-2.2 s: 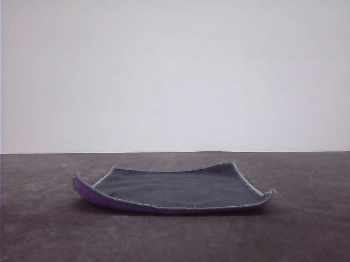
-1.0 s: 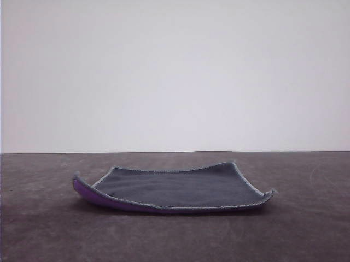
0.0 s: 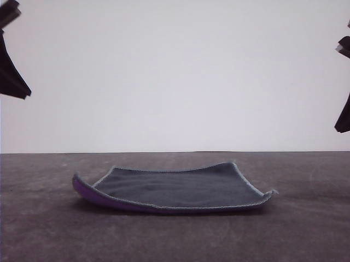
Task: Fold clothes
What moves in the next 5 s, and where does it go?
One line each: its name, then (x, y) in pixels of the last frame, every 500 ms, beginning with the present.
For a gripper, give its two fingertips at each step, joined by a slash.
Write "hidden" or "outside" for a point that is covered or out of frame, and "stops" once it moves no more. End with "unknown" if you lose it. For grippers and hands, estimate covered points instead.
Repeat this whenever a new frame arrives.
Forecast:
purple and gray cloth: (174, 191) (174, 191) (174, 191) (174, 191) (174, 191) (174, 191) (175, 188) (176, 183) (170, 175) (170, 176) (174, 194)
robot's left gripper: (25, 92)/(26, 91) (22, 108)/(43, 95) (60, 123)/(76, 109) (94, 154)/(108, 143) (109, 168)/(123, 157) (117, 172)/(131, 161) (124, 168)/(124, 167) (118, 171)/(118, 171) (105, 146)/(105, 145) (98, 148)/(99, 147) (92, 154)/(105, 137)
robot's right gripper: (339, 128)/(339, 129) (321, 120)/(349, 135) (273, 106)/(295, 124) (234, 131)/(253, 145) (218, 158)/(236, 172) (211, 160)/(228, 172) (219, 165)/(219, 165) (220, 145)/(220, 145) (230, 146)/(230, 146) (237, 147)/(237, 147) (236, 135)/(246, 158)

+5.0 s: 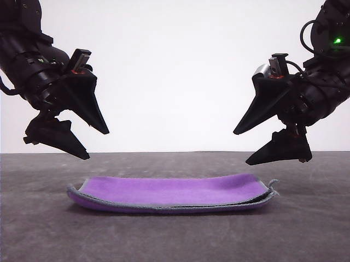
purple and gray cloth: (174, 194) (174, 194) (174, 194) (174, 194) (174, 194) (172, 194) (155, 192) (139, 185) (129, 180) (130, 188) (130, 190)
robot's left gripper: (92, 154)/(105, 137) (88, 102)/(99, 88) (32, 43)/(47, 34) (19, 60)/(36, 50) (20, 59)/(37, 49) (20, 59)/(37, 49) (21, 58)/(38, 49) (22, 58)/(40, 48) (22, 58)/(40, 48) (22, 58)/(40, 48) (11, 59)/(29, 50)
robot's right gripper: (236, 135)/(246, 158) (246, 85)/(256, 104) (334, 5)/outside (305, 123)/(328, 139) (256, 173)/(275, 193) (249, 189)/(250, 189) (204, 159)/(204, 159) (134, 153)/(134, 153) (98, 140)/(99, 142) (86, 125)/(105, 150) (187, 67)/(207, 80)

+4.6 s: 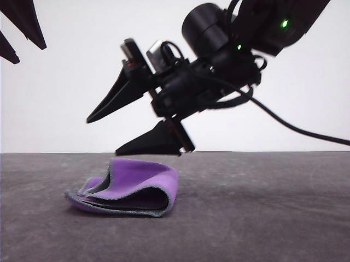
robot's left gripper: (22, 58)/(39, 48) (8, 59)/(25, 50) (6, 59)/(23, 51) (12, 57)/(13, 56) (12, 57)/(13, 56) (6, 49)/(6, 49) outside outside stops
robot's right gripper: (92, 122)/(111, 147) (219, 53)/(239, 63) (330, 12)/outside (347, 15)/(348, 15) (347, 15)/(348, 15) (347, 14)/(348, 15) (347, 14)/(348, 15) (347, 14)/(347, 15) (347, 14)/(347, 15) (348, 12)/(349, 12) outside

